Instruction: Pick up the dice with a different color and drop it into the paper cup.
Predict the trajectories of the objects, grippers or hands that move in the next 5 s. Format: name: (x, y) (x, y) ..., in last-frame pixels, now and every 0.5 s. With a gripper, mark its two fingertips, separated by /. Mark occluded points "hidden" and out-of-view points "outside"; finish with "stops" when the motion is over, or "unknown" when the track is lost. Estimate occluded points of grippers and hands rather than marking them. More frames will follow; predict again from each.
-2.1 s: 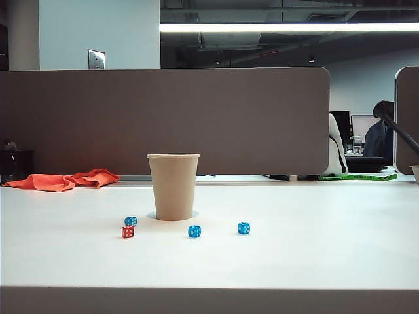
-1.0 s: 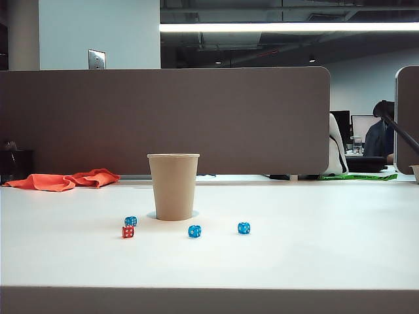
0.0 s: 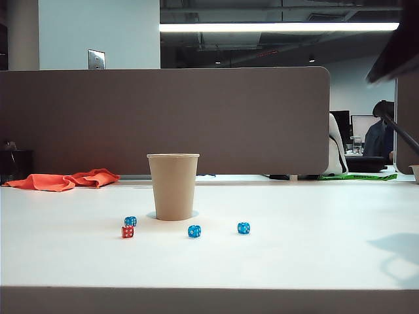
robot's left gripper: outside (6, 61)/(7, 59) (24, 60)/(24, 59) (27, 73)/(28, 73) (79, 129)/(79, 129) (78, 152)/(76, 158) (88, 169)/(86, 174) (105, 160)/(105, 169) (113, 181)/(111, 190) (117, 184)/(116, 193) (120, 199)/(121, 207)
robot's right gripper: (369, 86)/(369, 86) (329, 89)/(329, 89) (310, 103)/(310, 103) (300, 100)/(300, 100) (299, 99)/(299, 99) (299, 99)/(299, 99) (297, 115)/(297, 115) (297, 120)/(297, 120) stops

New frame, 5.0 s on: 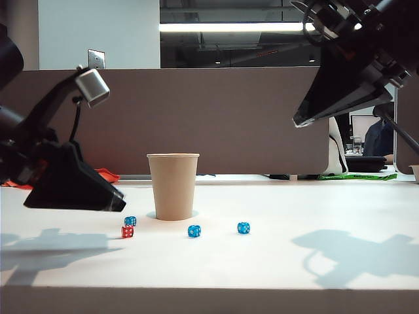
robot's left gripper: (120, 199)/(121, 207) (118, 202)/(120, 210) (118, 206)/(121, 214) (117, 214)/(121, 221) (124, 209)/(130, 214) (123, 212)/(129, 217) (123, 218)/(129, 222) (122, 221)/(128, 225) (123, 222)/(129, 226) (125, 224)/(131, 229) (125, 225)/(131, 229)

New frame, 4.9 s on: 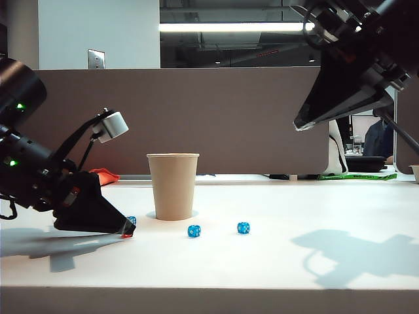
red die: (128, 232) (128, 232) (128, 232) (128, 231) (136, 217) (151, 173) (157, 129) (160, 119) (162, 122) (164, 121) hidden
robot's left gripper: (125, 225)/(131, 230) (123, 229)/(129, 233) (123, 229)/(128, 233) (124, 230)/(127, 232) (131, 220)/(134, 221) (148, 184)/(151, 183) (157, 122)/(161, 121) (159, 116)/(163, 115) (159, 124)/(163, 123) (162, 123)/(166, 122) (161, 123)/(169, 121)

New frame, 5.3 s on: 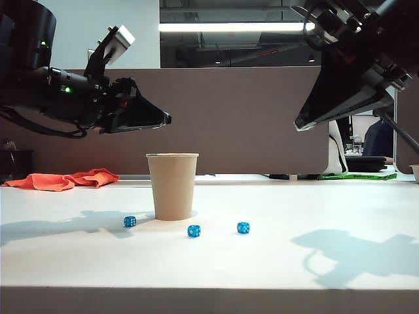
robot's left gripper: (160, 123)/(171, 120) (164, 113)/(166, 113) (114, 74)/(115, 74) (47, 32)/(49, 32) outside outside outside outside outside outside outside
robot's right gripper: (298, 124)/(298, 124) (297, 119)/(297, 119) (321, 76)/(321, 76) outside outside outside outside outside outside outside outside

